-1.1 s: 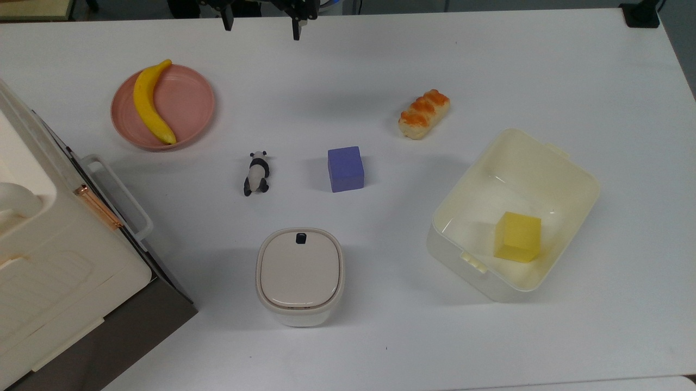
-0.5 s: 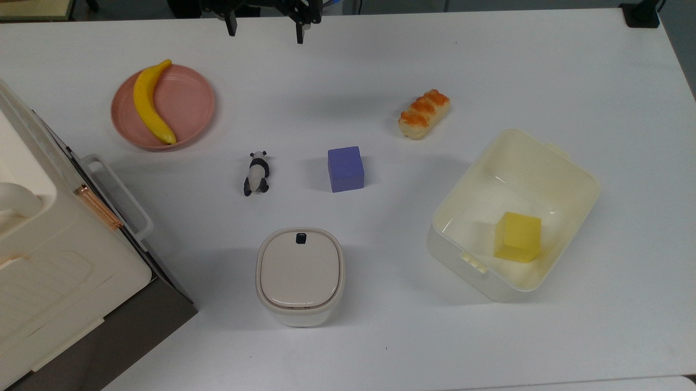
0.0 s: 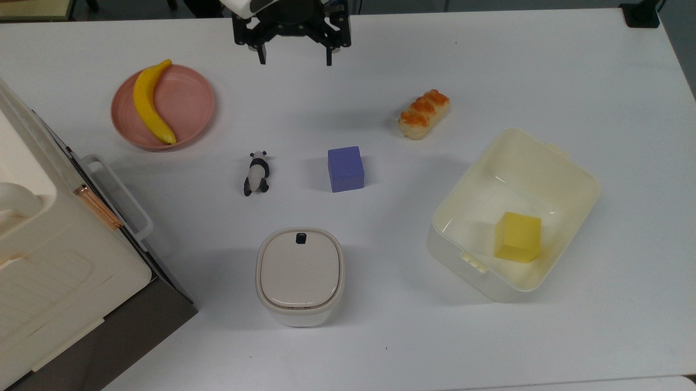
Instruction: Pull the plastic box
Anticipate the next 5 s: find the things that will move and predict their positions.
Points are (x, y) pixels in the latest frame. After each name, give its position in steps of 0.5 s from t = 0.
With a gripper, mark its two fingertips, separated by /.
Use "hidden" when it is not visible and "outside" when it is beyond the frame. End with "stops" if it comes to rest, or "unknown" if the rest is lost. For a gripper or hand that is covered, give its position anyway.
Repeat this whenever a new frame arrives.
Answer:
translucent plastic box: (513, 215) (513, 215) (513, 215) (513, 215) (513, 215) (513, 215) (513, 215) (503, 208) (480, 194) stops
yellow cube: (518, 237) (518, 237) (518, 237) (518, 237) (518, 237) (518, 237) (517, 236) (509, 227) (486, 216) stops
gripper: (268, 59)/(327, 61) (321, 103)/(377, 96) (334, 142)/(384, 134) (333, 160)/(381, 150) (390, 165)/(437, 142) (466, 195)/(503, 167) (466, 214)/(494, 183) (448, 195)/(473, 162) (424, 178)/(450, 144) (425, 147)/(468, 121) (301, 52)/(361, 42)

